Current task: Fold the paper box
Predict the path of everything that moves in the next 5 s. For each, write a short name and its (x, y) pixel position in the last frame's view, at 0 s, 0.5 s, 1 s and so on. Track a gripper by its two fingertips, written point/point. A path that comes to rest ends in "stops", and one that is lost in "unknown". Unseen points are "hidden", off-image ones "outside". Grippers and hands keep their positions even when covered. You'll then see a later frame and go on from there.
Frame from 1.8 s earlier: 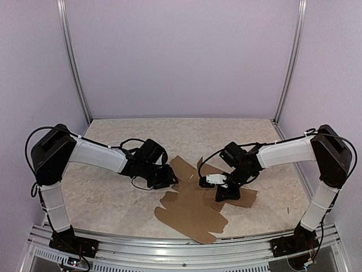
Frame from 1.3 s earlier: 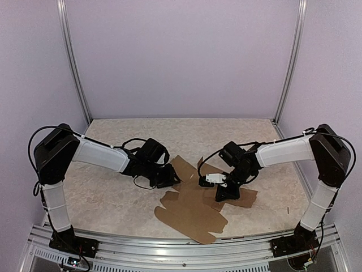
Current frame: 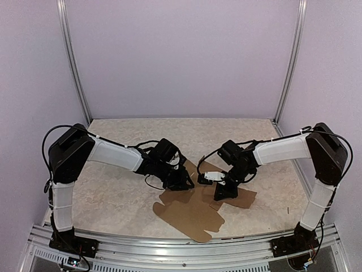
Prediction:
robot's left gripper: (188, 189)/(194, 187) (188, 189)/(194, 188) (190, 187)/(196, 187) (170, 120)/(191, 120) (155, 126)/(175, 127) (130, 124)/(149, 115) (143, 153)/(159, 143) (133, 128)/(152, 128) (123, 134)/(139, 130) (165, 158)/(176, 155) (175, 162)/(177, 161)
robot's right gripper: (216, 200)/(216, 198) (216, 200)/(217, 198) (221, 191)/(221, 188) (241, 126)/(253, 105) (236, 137)/(249, 118) (236, 136)/(249, 118) (259, 121)/(277, 109) (259, 119)/(276, 110) (254, 127)/(267, 117) (249, 141)/(256, 132) (247, 145)/(254, 138)

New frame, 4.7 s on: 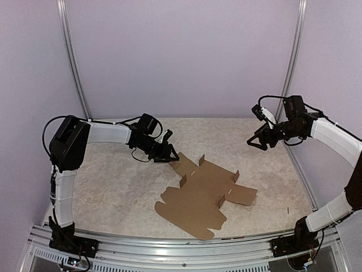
brown cardboard box: (200, 197) (200, 199) (206, 189) (205, 190) (203, 188) (203, 187) (202, 187) (202, 182) (199, 173) (200, 181) (199, 174)
robot's left gripper: (171, 161)/(178, 159) (176, 164)/(176, 164) (177, 153)/(177, 153) (175, 154)/(175, 154) (173, 152)/(173, 153) (173, 152)/(173, 152) (172, 152)/(172, 152) (166, 150)/(172, 153) (139, 165)/(147, 166) (131, 168)/(139, 167) (136, 163)/(143, 162)
robot's right gripper: (248, 142)/(256, 134) (243, 150)/(249, 144) (228, 155)/(232, 151) (229, 157)/(232, 154) (229, 153)/(231, 152) (231, 156)/(232, 156) (230, 161)/(230, 160) (228, 156)/(228, 156) (216, 142)/(216, 142) (213, 150)/(213, 150) (212, 134)/(212, 134)

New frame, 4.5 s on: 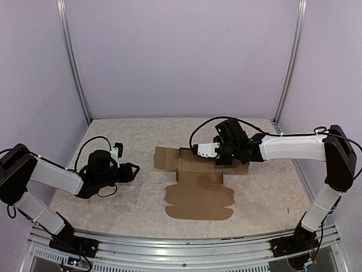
brown cardboard box: (200, 182) (199, 173) (198, 166) (198, 167) (198, 171) (198, 177) (198, 181) (199, 181) (201, 182) stops
robot's left gripper: (131, 168)/(139, 167) (136, 162)/(143, 161) (166, 173)/(167, 173) (185, 175)/(185, 175) (188, 179)/(189, 179) (186, 182)/(186, 182) (151, 169)/(157, 169) (129, 159)/(137, 157) (160, 170)/(166, 172) (165, 173)/(170, 177) (174, 173)/(179, 179)
robot's right gripper: (213, 150)/(213, 150) (212, 134)/(212, 134) (212, 140)/(212, 140) (212, 140)/(212, 139) (210, 150)/(210, 150) (211, 157)/(211, 157) (211, 159)/(212, 159) stops

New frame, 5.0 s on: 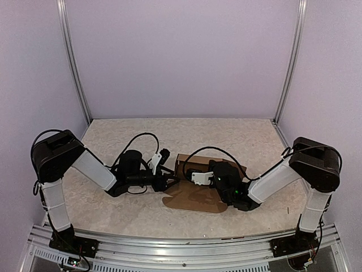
robot's left gripper: (174, 173)/(179, 180) (172, 172)/(179, 181) (143, 159)/(152, 166) (153, 170)/(161, 175) (169, 167)/(176, 173) (176, 169)/(181, 175) (178, 167)/(183, 172) (179, 163)/(185, 168) (181, 160)/(187, 165) (178, 160)/(184, 165) (179, 159)/(183, 162)

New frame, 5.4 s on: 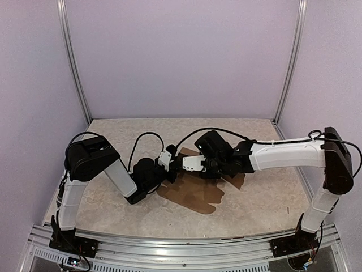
brown cardboard box: (198, 180) (196, 181) (193, 182) (192, 183) (192, 183) (187, 182) (198, 182) (196, 186) (194, 187) (191, 188) (190, 188)
robot's left gripper: (179, 158)/(182, 161) (179, 158)/(183, 160) (183, 156)/(187, 160) (186, 156)/(190, 159) (184, 159)/(187, 161) (186, 156)/(190, 159) (185, 158)/(189, 159) (179, 167)/(187, 170) (180, 165)/(187, 168) (173, 163)/(182, 169) (170, 157)/(181, 165)
robot's right gripper: (202, 168)/(203, 155) (201, 146)/(206, 136) (199, 161)/(202, 158) (199, 164)/(201, 162) (197, 164)/(199, 163) (197, 163)/(199, 163) (198, 161)/(200, 161) (194, 159)/(197, 158) (188, 158)/(191, 158) (189, 156)/(192, 156) (202, 142)/(206, 141)

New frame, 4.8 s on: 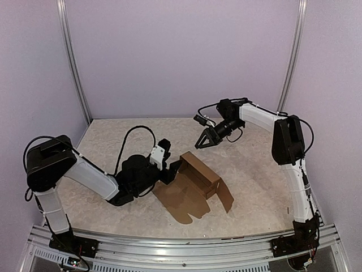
brown cardboard box: (190, 188) (190, 188) (190, 188) (186, 192) (178, 200) stops
robot's left gripper: (170, 154)/(181, 161) (175, 134)/(186, 141) (187, 143)/(195, 149) (177, 157)/(185, 162) (169, 164)/(178, 169) (149, 170)/(158, 178) (158, 176)/(164, 182) (163, 178)/(171, 187) (164, 163)/(173, 172) (181, 184)/(185, 196) (185, 179)/(186, 188)
robot's right gripper: (196, 147)/(200, 147) (219, 156)/(223, 150) (240, 193)/(243, 179) (219, 200)/(220, 181) (209, 190)/(213, 172) (223, 172)/(230, 151) (230, 156)/(240, 137) (234, 166)/(240, 147) stops

